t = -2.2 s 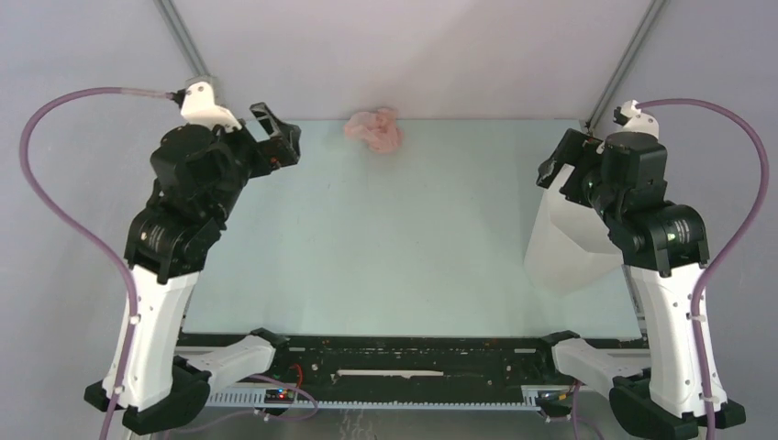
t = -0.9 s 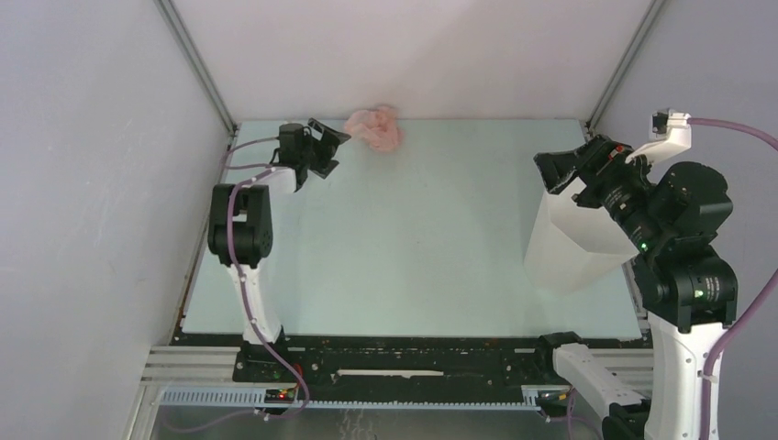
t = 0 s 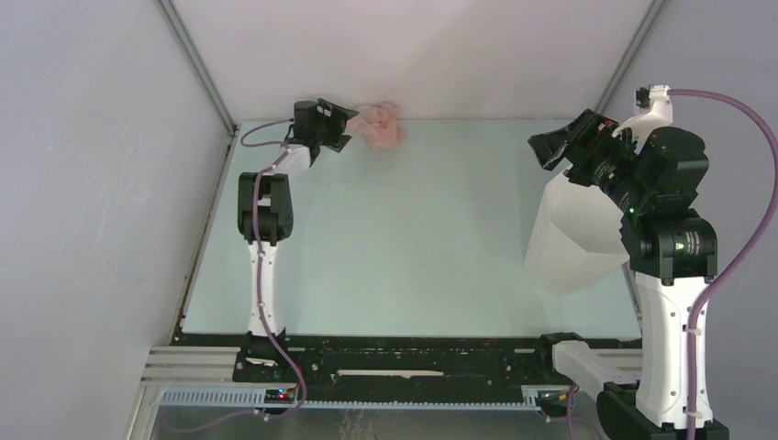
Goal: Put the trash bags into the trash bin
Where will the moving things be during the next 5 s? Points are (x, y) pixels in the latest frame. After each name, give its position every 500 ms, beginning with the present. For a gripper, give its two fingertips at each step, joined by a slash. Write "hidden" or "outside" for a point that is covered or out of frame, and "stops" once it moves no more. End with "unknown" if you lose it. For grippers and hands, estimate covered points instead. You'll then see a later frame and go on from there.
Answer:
pink plastic bag: (377, 124) (378, 123) (362, 134) (334, 156) (379, 228) (397, 256) (394, 251) (395, 251) (394, 250) (375, 240) (401, 257)
robot's left gripper: (351, 135)/(357, 113) (351, 124)/(353, 118) (348, 122)/(348, 122) (355, 122)/(355, 122) (404, 256)/(404, 256) (372, 252)/(400, 254) (313, 249)/(348, 249) (291, 257)/(327, 257) (290, 262)/(326, 258) (293, 238)/(329, 229) (352, 240)/(384, 234)
robot's right gripper: (534, 137)/(566, 148) (534, 137)/(565, 148) (523, 144)/(550, 155) (472, 173)/(502, 177) (468, 231)/(494, 230) (428, 256)/(457, 260) (392, 224)/(425, 232) (363, 223)/(397, 222) (385, 219)/(385, 219) (415, 199)/(415, 199) (430, 243)/(430, 243)

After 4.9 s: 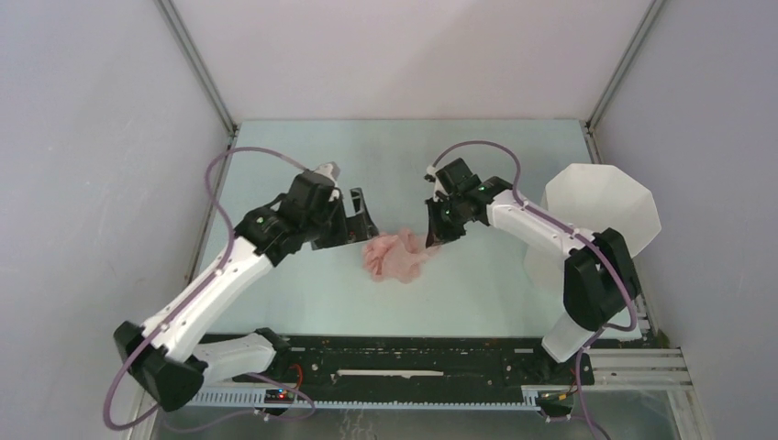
pink plastic bag: (399, 255) (414, 267) (410, 239) (379, 183) (382, 226) (385, 218) (406, 222) (422, 246) (424, 268) (418, 278) (418, 276)
robot's left gripper: (343, 238)/(376, 231) (383, 253)/(411, 247) (387, 255)/(387, 255) (329, 173)/(329, 173) (352, 212)/(352, 212) (343, 189)/(343, 189) (339, 208)/(352, 204) (332, 215)/(358, 206) (331, 242)/(358, 230) (337, 267)/(365, 257) (341, 282)/(370, 276)
robot's right gripper: (429, 245)/(429, 245) (424, 232)/(424, 232) (430, 208)/(430, 208) (439, 190)/(439, 190) (439, 223)/(439, 223) (458, 199)/(458, 199) (464, 196)/(464, 196) (401, 212)/(401, 212) (371, 240)/(392, 237) (423, 263)/(449, 254) (450, 272)/(478, 268)

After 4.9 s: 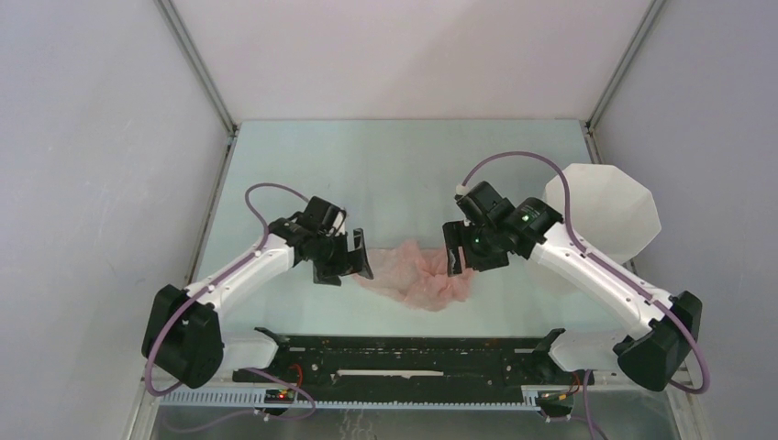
pink plastic bag: (418, 276) (417, 276) (417, 276) (401, 248) (380, 127) (382, 118) (377, 157) (369, 196) (362, 162) (369, 141) (382, 77)
robot's left gripper: (342, 283)/(371, 276) (340, 274)/(368, 267) (348, 278)/(361, 274) (339, 234)/(339, 234) (321, 164)/(321, 164) (330, 126)/(330, 126) (342, 241)/(342, 241) (325, 88)/(325, 88) (332, 284)/(332, 284) (324, 50)/(324, 50) (327, 290)/(327, 290)
robot's right gripper: (451, 272)/(480, 268) (446, 268)/(472, 269) (449, 268)/(457, 268) (449, 226)/(449, 226) (436, 186)/(436, 186) (411, 131)/(411, 131) (424, 219)/(424, 219) (417, 95)/(417, 95) (418, 274)/(418, 274) (413, 84)/(413, 84) (435, 280)/(435, 280)

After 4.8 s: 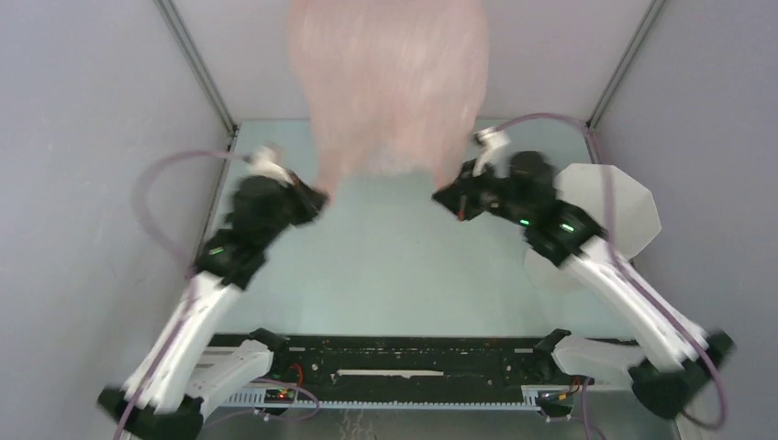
pink plastic bag: (389, 75) (369, 81) (377, 165) (376, 178) (374, 172) (335, 218) (304, 242) (306, 245) (307, 240) (294, 234) (272, 238)
white trash bin: (588, 226) (588, 226) (588, 226) (588, 226) (588, 226) (588, 226) (588, 226) (582, 225) (536, 216) (475, 204) (459, 201)
robot's left gripper: (330, 199)/(330, 199) (320, 110)/(320, 110) (326, 214)/(326, 214) (326, 170)/(326, 170) (328, 167)/(328, 167) (270, 189)/(270, 189) (258, 199)/(258, 199) (260, 202)/(260, 202) (263, 188)/(263, 188) (231, 176)/(231, 176) (220, 173)/(220, 173)
robot's right gripper: (431, 198)/(431, 198) (423, 138)/(423, 138) (444, 214)/(444, 214) (420, 186)/(420, 186) (413, 205)/(414, 205) (430, 218)/(453, 217) (530, 187)/(568, 197) (535, 218)/(547, 219) (490, 205)/(490, 205) (418, 211)/(420, 210) (403, 197)/(427, 189)

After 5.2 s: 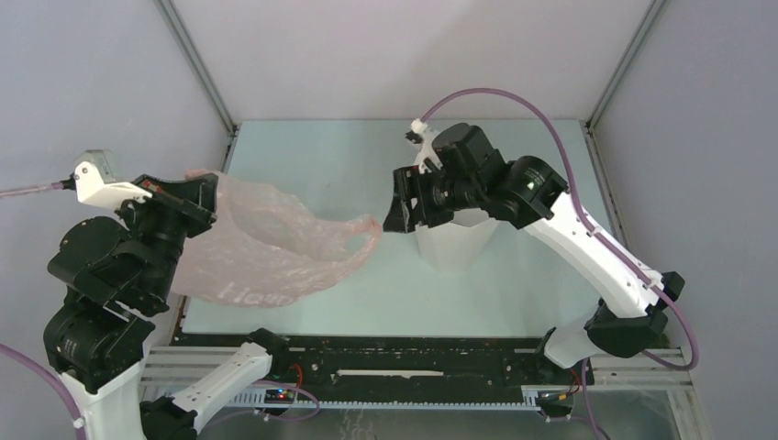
pink plastic bag: (261, 242) (243, 239) (241, 229) (256, 226) (308, 223) (334, 221) (330, 217) (320, 195) (359, 152) (437, 138) (479, 151)
robot's left gripper: (216, 171)/(216, 171) (197, 151)/(197, 151) (199, 142)/(199, 142) (250, 142)/(250, 142) (324, 154)/(324, 154) (332, 152)/(332, 152) (340, 151)/(340, 151) (276, 154)/(299, 141) (196, 166)/(223, 155) (271, 134)/(299, 119) (325, 122)/(350, 108)
robot's right gripper: (386, 225)/(409, 218) (351, 219)/(382, 221) (326, 202)/(353, 204) (302, 198)/(316, 185) (301, 197)/(328, 181) (303, 198)/(333, 183) (314, 187)/(331, 180) (319, 164)/(319, 164) (384, 83)/(384, 83) (516, 116)/(516, 116) (544, 107)/(544, 107)

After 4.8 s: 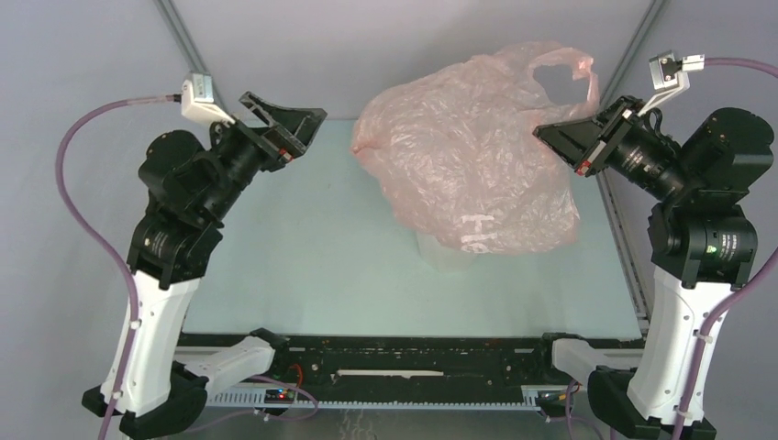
pink plastic bag: (475, 153) (483, 148) (483, 150) (487, 145) (485, 126) (484, 142) (486, 163) (487, 178) stops
robot's left gripper: (297, 125)/(323, 110) (334, 121)/(357, 110) (360, 120)/(383, 113) (429, 139)/(453, 133) (423, 127)/(450, 123) (373, 142)/(402, 144) (418, 127)/(443, 125) (450, 197)/(471, 203) (438, 183)/(470, 192) (406, 175)/(438, 181) (438, 197)/(458, 204)
robot's right gripper: (539, 126)/(539, 126) (545, 97)/(545, 97) (528, 119)/(528, 119) (538, 97)/(538, 97) (527, 55)/(527, 55) (524, 125)/(524, 125) (525, 148)/(525, 148) (483, 152)/(483, 152) stops

